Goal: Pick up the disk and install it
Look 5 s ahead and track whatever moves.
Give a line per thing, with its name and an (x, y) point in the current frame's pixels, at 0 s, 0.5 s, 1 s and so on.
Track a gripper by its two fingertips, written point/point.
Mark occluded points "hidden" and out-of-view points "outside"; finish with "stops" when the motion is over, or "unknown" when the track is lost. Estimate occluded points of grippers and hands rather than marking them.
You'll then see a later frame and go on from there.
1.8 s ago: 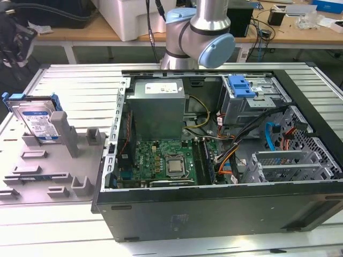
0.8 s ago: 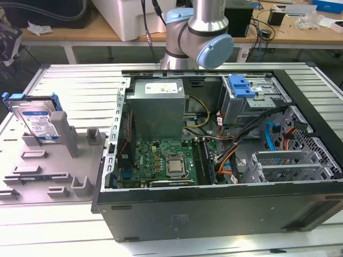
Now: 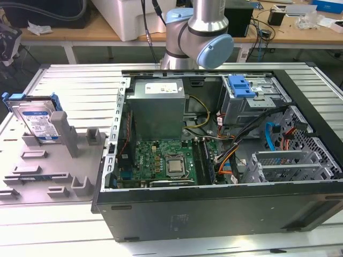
gripper: (8, 76)/(8, 76) (8, 76)/(7, 76) (9, 77)/(9, 77) (6, 77)/(6, 77) (6, 77)/(6, 77) (6, 78)/(5, 78) (13, 77)/outside (14, 77)/outside stops

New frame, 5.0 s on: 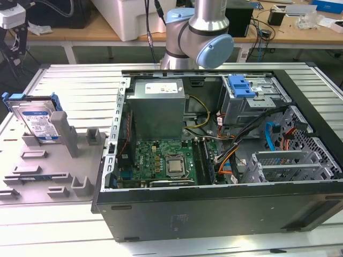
gripper: (13, 77)/outside (13, 77)/outside (12, 77)/outside (12, 77)/outside (11, 77)/outside (11, 78)/outside (10, 78)/outside (10, 79)/(1, 87) stops

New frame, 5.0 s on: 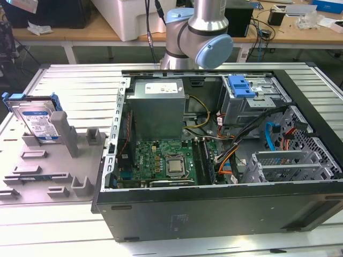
gripper: (10, 78)/(4, 87) (9, 78)/(3, 86) (9, 79)/(3, 87) (10, 80)/(4, 88) (10, 81)/(4, 89) (10, 81)/(4, 90) (10, 81)/(4, 90) (11, 82)/(5, 91) (12, 85)/(6, 93) (13, 86)/(7, 94) (13, 87)/(7, 96)

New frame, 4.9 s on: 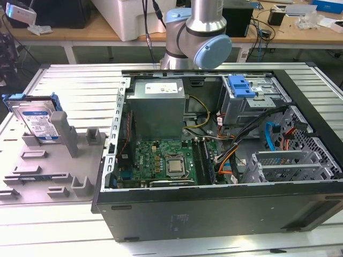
gripper: (13, 87)/(7, 95) (14, 88)/(8, 97) (14, 89)/(8, 98) (15, 89)/(8, 98) (15, 89)/(8, 99) (16, 91)/(9, 101) (16, 92)/(9, 103) (17, 94)/(9, 104) (18, 95)/(10, 106) (19, 97)/(12, 108) (20, 98)/(13, 109)

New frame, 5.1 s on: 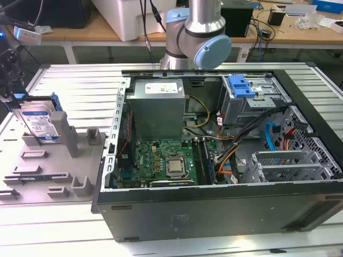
gripper: (20, 99)/(13, 110) (21, 100)/(14, 111) (21, 103)/(16, 112) (22, 105)/(17, 113) (23, 105)/(17, 114) stops

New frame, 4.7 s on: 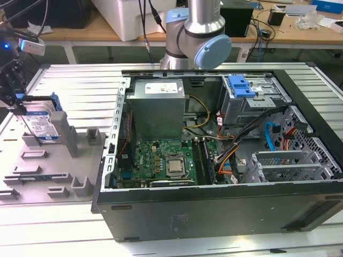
hard disk in blue caddy: (41, 119) (41, 119) (41, 119) (41, 119) (40, 117) (38, 115) (37, 113) (35, 110) (34, 107) (32, 104) (29, 101)
gripper: (23, 108)/(18, 116) (23, 108)/(18, 116) (23, 109)/(19, 116) (23, 109)/(19, 116) (23, 109)/(19, 116) (21, 106)/(16, 113) (18, 101)/(13, 109) (16, 98)/(10, 105) (14, 96)/(8, 103) (12, 93)/(7, 100) (10, 89)/(4, 96)

